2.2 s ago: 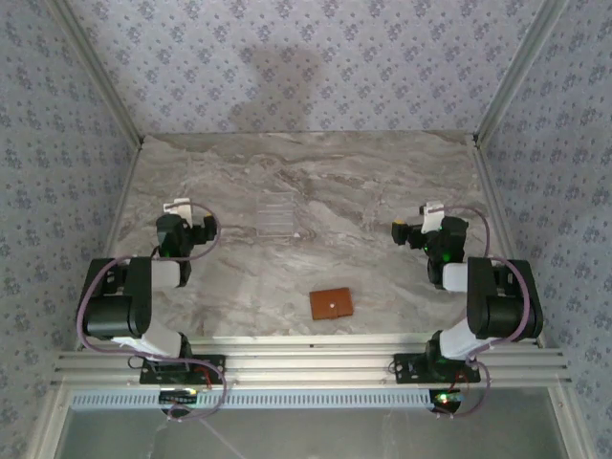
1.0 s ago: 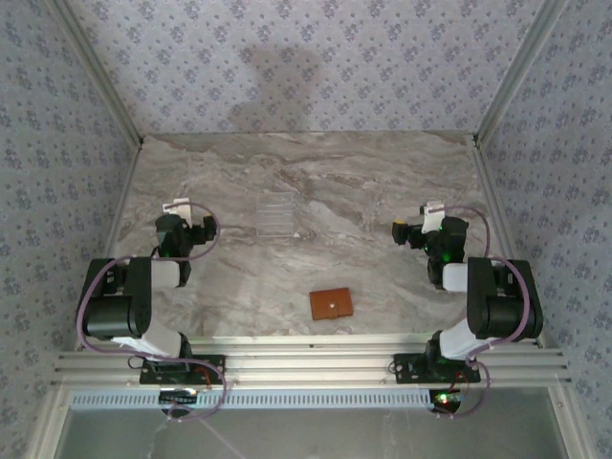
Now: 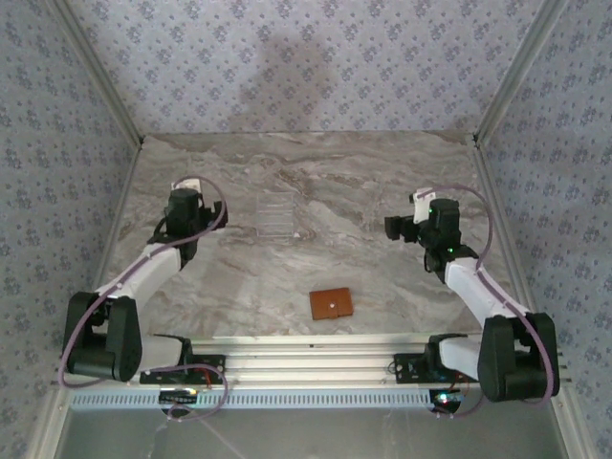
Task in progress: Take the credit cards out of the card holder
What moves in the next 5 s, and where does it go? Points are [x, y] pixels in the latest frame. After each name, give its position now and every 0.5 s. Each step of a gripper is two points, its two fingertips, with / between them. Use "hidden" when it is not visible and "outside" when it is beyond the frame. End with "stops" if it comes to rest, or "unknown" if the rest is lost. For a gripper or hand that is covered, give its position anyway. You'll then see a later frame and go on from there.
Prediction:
clear acrylic card stand: [275, 215] [275, 215] [275, 215] [275, 215] [275, 215] [275, 215] [280, 213] [293, 223] [294, 225] stops
robot's left gripper: [184, 210]/[218, 205] [213, 213]/[242, 207] [223, 212]/[250, 206] [234, 211]/[255, 205] [246, 209]/[258, 206] [254, 206]/[261, 204] [261, 204]/[264, 204] [274, 214]/[275, 214] [278, 222]/[285, 221] [313, 259]/[318, 259] [316, 283]/[320, 283]
robot's right gripper: [391, 218]/[423, 213] [387, 233]/[418, 229] [388, 233]/[418, 230] [389, 232]/[419, 230] [390, 232]/[421, 230] [391, 232]/[422, 230] [391, 232]/[422, 231] [389, 233]/[419, 231] [374, 237]/[400, 236] [339, 300]/[360, 301] [331, 314]/[348, 316]

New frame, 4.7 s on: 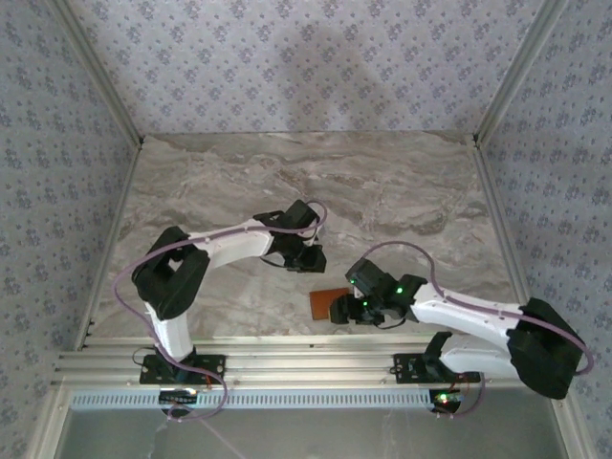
brown leather card holder: [331, 303] [329, 301] [313, 289] stops
robot's left gripper: [319, 271]/[323, 271] [311, 289]/[315, 289] [292, 285]/[296, 284] [302, 285]/[303, 284] [303, 285]/[304, 285] [301, 286]/[301, 285] [302, 285]/[302, 285] [303, 286]/[303, 286] [305, 287]/[306, 287] [303, 286]/[304, 285] [289, 279]/[292, 278]
robot's right gripper: [334, 317]/[353, 318] [330, 311]/[346, 314] [313, 280]/[328, 280] [319, 284]/[329, 277] [316, 290]/[322, 279] [314, 289]/[320, 276] [316, 296]/[321, 285] [318, 289]/[319, 288] [324, 287]/[324, 287] [330, 281]/[345, 276] [315, 285]/[338, 289]

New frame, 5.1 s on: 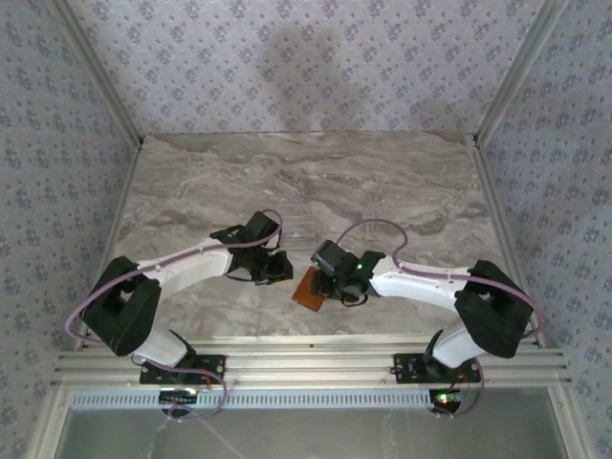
brown leather card holder: [313, 289] [313, 289] [312, 287] [311, 285] [311, 283] [313, 283] [313, 284] [318, 286] [317, 287] [297, 294] [302, 295]
robot's left gripper: [287, 279]/[291, 278] [289, 284]/[295, 283] [294, 283]/[307, 282] [299, 278]/[317, 276] [296, 278]/[314, 274] [297, 276]/[315, 271] [299, 275]/[315, 272] [295, 276]/[302, 275] [279, 272]/[286, 270] [268, 270]/[276, 268] [279, 267]/[288, 266]
robot's right gripper: [317, 288]/[337, 292] [332, 292]/[337, 293] [336, 288]/[337, 288] [330, 277]/[330, 277] [328, 273]/[328, 273] [328, 273]/[328, 273] [328, 272]/[328, 272] [335, 275]/[335, 275] [329, 268]/[330, 268] [310, 273]/[310, 273] [330, 261]/[330, 261]

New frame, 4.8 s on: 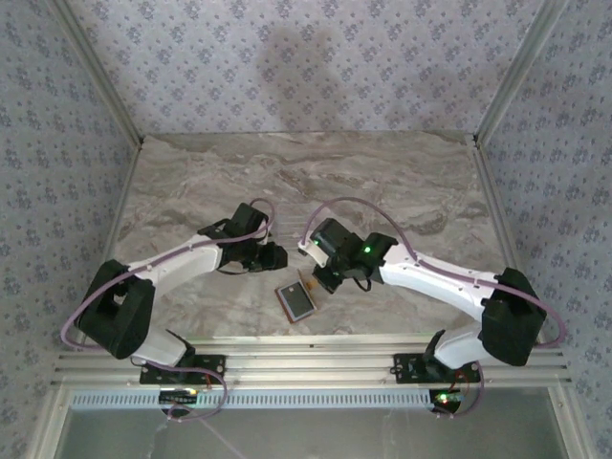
brown leather card holder: [297, 297] [309, 293] [312, 294] [310, 294] [311, 295] [315, 296] stops
robot's left gripper: [277, 265]/[286, 263] [288, 279]/[297, 278] [295, 290]/[302, 289] stops
robot's right gripper: [321, 272]/[321, 272] [345, 274]/[345, 273] [351, 285]/[355, 284] [345, 267]/[355, 266] [308, 280]/[311, 280] [330, 291]/[334, 291] [329, 286]/[337, 287] [316, 274]/[326, 275] [316, 286]/[320, 286] stops

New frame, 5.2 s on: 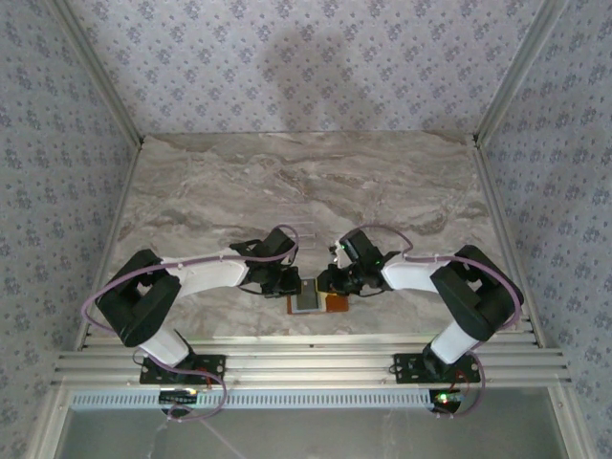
black credit card: [307, 295] [307, 295] [307, 295] [311, 294] [311, 294] [311, 294] [325, 287] [324, 255] [307, 228] [294, 231] [300, 238]
robot's left gripper: [295, 293]/[298, 292] [295, 293]/[299, 292] [295, 293]/[299, 292] [295, 293]/[299, 292] [296, 292]/[299, 292] [297, 292]/[299, 292] [296, 292]/[298, 291] [286, 284]/[291, 283] [249, 293]/[256, 291] [240, 299]/[246, 296] [238, 301]/[245, 297]
robot's right gripper: [317, 289]/[321, 290] [316, 288]/[319, 289] [316, 289]/[317, 290] [320, 287]/[321, 287] [319, 287]/[322, 288] [318, 290]/[319, 290] [334, 285]/[335, 285] [331, 253]/[331, 253] [310, 220]/[310, 220] [296, 229]/[296, 229] [299, 233]/[299, 233]

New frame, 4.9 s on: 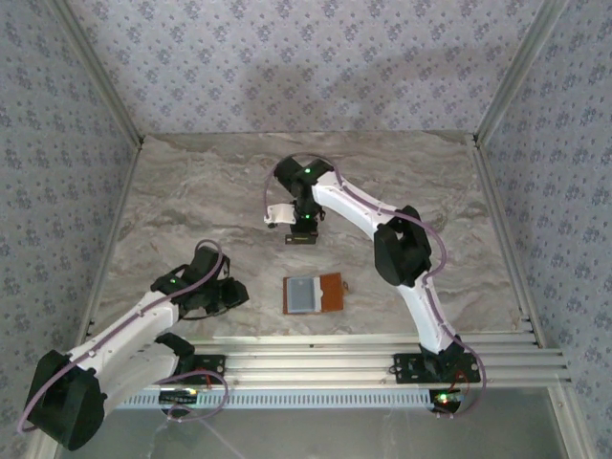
robot's left gripper: [239, 301]/[245, 297] [238, 301]/[244, 298] [238, 301]/[244, 298] [237, 303]/[244, 300] [243, 296]/[249, 293] [275, 288]/[277, 288] [286, 292]/[286, 292] [287, 293]/[288, 293] [287, 293]/[288, 293] [287, 293]/[287, 293] [283, 296]/[283, 296]
robot's right gripper: [300, 235]/[300, 235] [296, 222]/[296, 222] [296, 231]/[296, 231] [293, 240]/[293, 235] [289, 217]/[290, 208] [309, 225]/[317, 221] [307, 274]/[313, 274] [293, 290]/[298, 290] [295, 293]/[306, 293] [316, 291]/[332, 288] [333, 292]/[346, 288]

